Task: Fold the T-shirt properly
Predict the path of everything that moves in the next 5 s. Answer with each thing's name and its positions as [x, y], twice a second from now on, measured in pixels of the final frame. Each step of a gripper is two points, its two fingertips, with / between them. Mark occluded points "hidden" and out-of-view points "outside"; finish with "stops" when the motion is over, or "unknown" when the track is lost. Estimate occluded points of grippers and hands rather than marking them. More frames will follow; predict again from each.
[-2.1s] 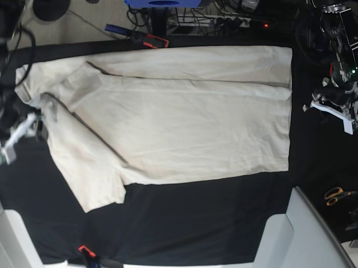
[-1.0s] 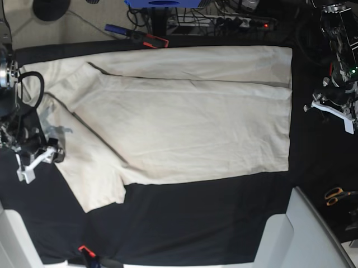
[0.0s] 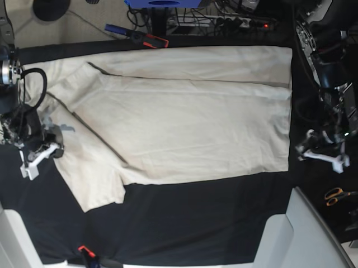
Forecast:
robot's left gripper: [320, 146]/[303, 160] [297, 148]/[280, 157] [293, 143]/[283, 148] [286, 140]/[286, 141] [277, 129]/[277, 129] [284, 120]/[284, 120] [308, 134]/[293, 140] [303, 141]/[290, 149] [295, 142]/[281, 148] [288, 142]/[287, 143] [283, 150]/[283, 150]

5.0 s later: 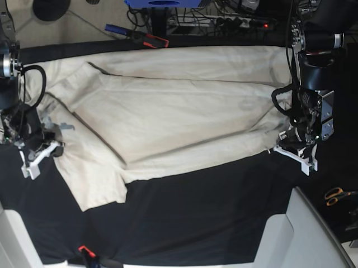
cream T-shirt: [157, 114] [160, 118] [161, 122] [159, 124] [159, 123] [161, 123] [161, 121] [158, 116] [153, 109] [151, 104] [151, 104]
robot's left gripper: [283, 150]/[283, 150] [292, 174]/[292, 174] [296, 189]/[295, 189] [296, 193]/[296, 193] [296, 183]/[295, 184] [308, 185]/[307, 185] [307, 182]/[307, 182] [303, 168]/[303, 168] [298, 143]/[298, 143] [287, 122]/[287, 122] [285, 123]/[285, 123]
robot's right gripper: [60, 155]/[60, 155] [60, 172]/[60, 172] [55, 186]/[54, 186] [48, 193]/[47, 193] [50, 188]/[49, 188] [53, 182]/[52, 182] [54, 180]/[53, 180] [51, 172]/[50, 173] [52, 150]/[51, 151] [49, 144]/[48, 144] [56, 159]/[33, 168]

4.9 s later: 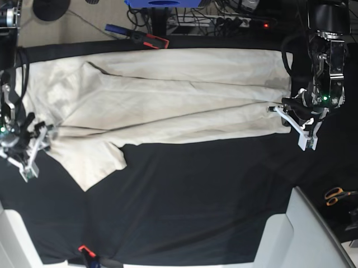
cream T-shirt: [151, 104] [151, 104] [151, 104] [151, 104] [149, 107] [150, 105] [152, 104] [156, 109] [157, 109] [158, 113] [158, 113]
robot's left gripper: [286, 123]/[285, 123] [286, 122]/[285, 122] [286, 123]/[285, 123] [286, 123]/[285, 123] [286, 123]/[285, 123] [287, 123]/[287, 123] [292, 138]/[291, 138] [296, 153]/[296, 153] [303, 157]/[302, 156] [306, 172]/[305, 172] [307, 173]/[307, 173]
robot's right gripper: [49, 151]/[32, 157] [75, 176]/[52, 181] [79, 165]/[57, 168] [75, 166]/[72, 167] [71, 183]/[70, 183] [66, 173]/[66, 174] [64, 167]/[63, 168] [49, 175]/[48, 175] [48, 168]/[48, 168] [51, 179]/[51, 179] [60, 179]/[60, 179]

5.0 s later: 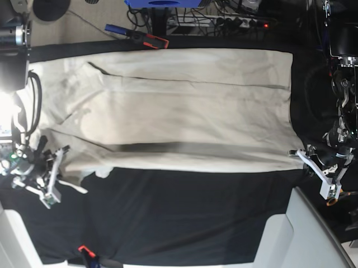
cream T-shirt: [158, 113] [158, 115] [157, 113] [155, 107] [153, 99] stops
robot's left gripper: [307, 173]/[307, 173] [308, 173]/[307, 173] [307, 170]/[306, 170] [301, 139]/[300, 139] [294, 113]/[293, 113] [299, 109]/[298, 109] [299, 105]/[298, 105] [297, 103]/[297, 103] [297, 101]/[296, 101] [296, 98]/[289, 96] [300, 118]/[300, 117]
robot's right gripper: [60, 179]/[60, 179] [59, 192]/[58, 193] [56, 185]/[56, 185] [56, 161]/[56, 161] [49, 139]/[48, 140] [59, 127]/[58, 127] [59, 120]/[59, 120] [62, 118]/[62, 118] [64, 117]/[60, 119] [57, 118]/[42, 127] [59, 135]/[57, 136]

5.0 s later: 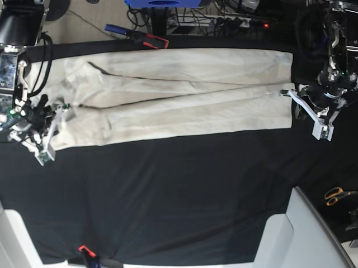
cream T-shirt: [153, 97] [153, 97] [153, 97] [153, 97] [153, 97] [152, 97] [146, 97] [139, 97] [132, 98] [124, 98] [120, 98]
robot's left gripper: [300, 118]/[300, 117] [307, 119]/[307, 119] [325, 111]/[324, 111] [302, 94]/[275, 88] [300, 84]/[275, 82] [286, 93]/[262, 89] [273, 92]/[271, 92] [268, 104]/[265, 103] [216, 101]/[213, 100] [182, 113]/[179, 112] [170, 115]/[167, 114]
robot's right gripper: [59, 135]/[57, 136] [59, 119]/[58, 119] [48, 134]/[47, 134] [52, 108]/[51, 108] stops

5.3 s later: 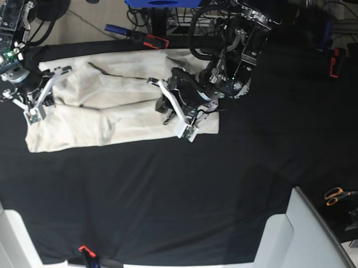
robot's left gripper: [162, 111]/[159, 110] [161, 114]/[158, 113] [157, 115]/[155, 114] [157, 127]/[137, 118] [138, 153]/[110, 140] [149, 120]/[149, 120] [122, 103]/[122, 103] [218, 123]/[218, 123] [316, 91]/[316, 91] [316, 89]/[316, 89] [316, 86]/[316, 86]
robot's right gripper: [53, 107]/[52, 107] [53, 107]/[52, 107] [53, 107]/[52, 107] [53, 107]/[52, 107] [53, 107]/[52, 107] [55, 106]/[54, 106] [55, 105]/[54, 106] [104, 95]/[103, 96] [127, 94]/[110, 101] [132, 82]/[110, 90] [134, 78]/[117, 83]

